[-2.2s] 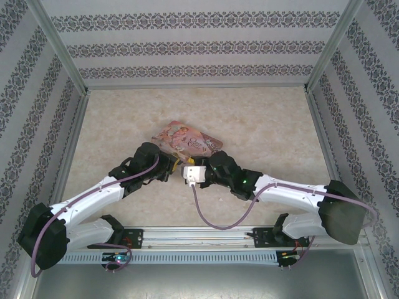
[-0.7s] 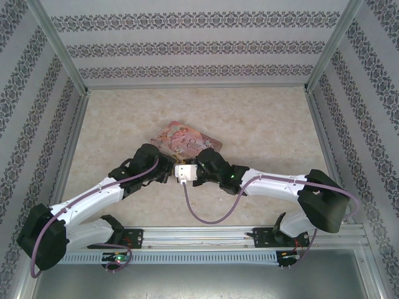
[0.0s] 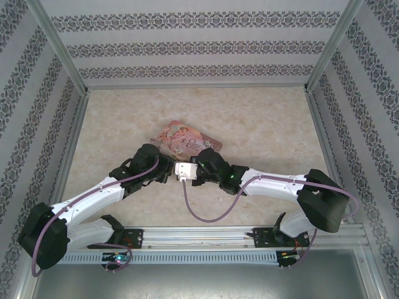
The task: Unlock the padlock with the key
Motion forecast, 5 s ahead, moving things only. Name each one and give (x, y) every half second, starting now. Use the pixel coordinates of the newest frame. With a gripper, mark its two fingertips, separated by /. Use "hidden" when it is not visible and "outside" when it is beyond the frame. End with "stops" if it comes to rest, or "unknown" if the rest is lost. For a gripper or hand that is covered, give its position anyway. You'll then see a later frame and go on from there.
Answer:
pink illustrated tin box: (185, 143) (185, 143) (186, 145) (189, 150) (190, 151) (192, 151) (193, 151) (192, 149) (190, 146) (188, 143) (186, 141)
small blue padlock: hidden hidden (180, 171) (185, 177) (187, 176) (190, 176) (193, 176) (191, 176) (191, 173) (192, 168) (193, 165)
small silver key: hidden hidden hidden hidden hidden hidden (198, 181) (193, 182) (191, 180) (192, 175) (191, 171)
robot's left gripper: (176, 164)/(176, 163) (176, 164)/(176, 163) (177, 169)/(178, 168) (182, 176)/(183, 175) (179, 176)/(183, 169) (167, 159)/(176, 151) (157, 153)/(173, 145) (140, 156)/(159, 146) (149, 154)/(166, 146) (152, 157)/(169, 149) (152, 160)/(168, 152)
robot's right gripper: (182, 167)/(182, 167) (181, 167)/(181, 167) (182, 173)/(182, 173) (188, 179)/(188, 179) (191, 180)/(191, 180) (194, 181)/(194, 181) (199, 182)/(199, 182) (198, 180)/(207, 175) (198, 172)/(208, 168) (199, 162)/(208, 159) (198, 155)/(207, 153)

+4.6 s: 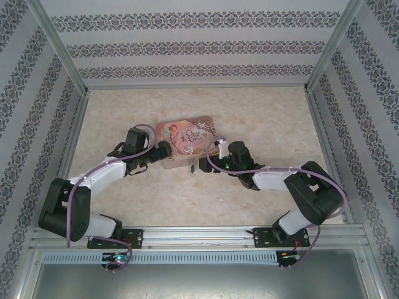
small silver key: (193, 174) (191, 170) (191, 170) (191, 170) (191, 170) (190, 170) (188, 168) (186, 167) (186, 167) (190, 169) (191, 168)
robot's left gripper: (152, 157)/(169, 150) (152, 160)/(168, 153) (150, 155)/(165, 147) (161, 146)/(170, 141) (171, 147)/(178, 142) stops
robot's right gripper: (199, 160)/(208, 157) (198, 154)/(207, 152) (202, 155)/(211, 153) (200, 162)/(208, 159) (193, 164)/(200, 163) (190, 162)/(196, 161) (188, 160)/(194, 159) (188, 161)/(193, 160) (189, 160)/(192, 160) (191, 159)/(191, 159) (193, 158)/(193, 158)

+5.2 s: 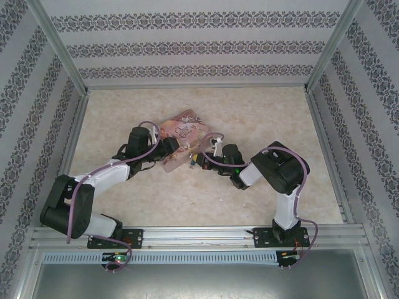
pink illustrated tin box: (180, 140) (175, 140) (170, 140) stops
small blue padlock: (193, 161) (193, 156) (193, 150) (203, 157) (213, 164) (219, 174) (222, 186) (225, 196) stops
small silver key: (191, 167) (190, 162) (190, 156) (201, 164) (212, 171) (219, 182) (223, 194) (226, 203) stops
robot's left gripper: (174, 149)/(180, 145) (175, 150)/(181, 145) (175, 150)/(182, 144) (159, 147)/(170, 142) (128, 162)/(148, 156) (122, 171)/(142, 164) (122, 172)/(142, 165) (122, 173)/(142, 166) (122, 174)/(142, 166) (117, 171)/(138, 164) (104, 162)/(128, 155)
robot's right gripper: (195, 156)/(195, 156) (195, 152)/(195, 152) (196, 147)/(196, 147) (208, 141)/(208, 141) (213, 156)/(213, 156) (227, 177)/(227, 177) (229, 192)/(229, 192) (225, 192)/(225, 192) (221, 191)/(225, 192) (225, 175)/(231, 176) (238, 148)/(256, 148)

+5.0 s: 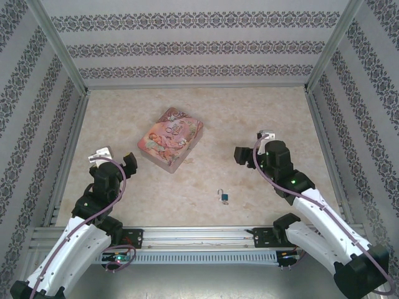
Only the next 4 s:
robot's left gripper: (105, 162)/(128, 155) (94, 157)/(118, 149) (91, 161)/(114, 152) (97, 159)/(120, 152) (103, 152)/(125, 147) (110, 144)/(131, 142) (114, 145)/(134, 143) (115, 139)/(136, 137) (115, 139)/(136, 137)
robot's right gripper: (238, 148)/(256, 148) (254, 145)/(277, 144) (261, 151)/(283, 152) (255, 143)/(277, 142) (255, 136)/(277, 135) (259, 133)/(280, 133) stops

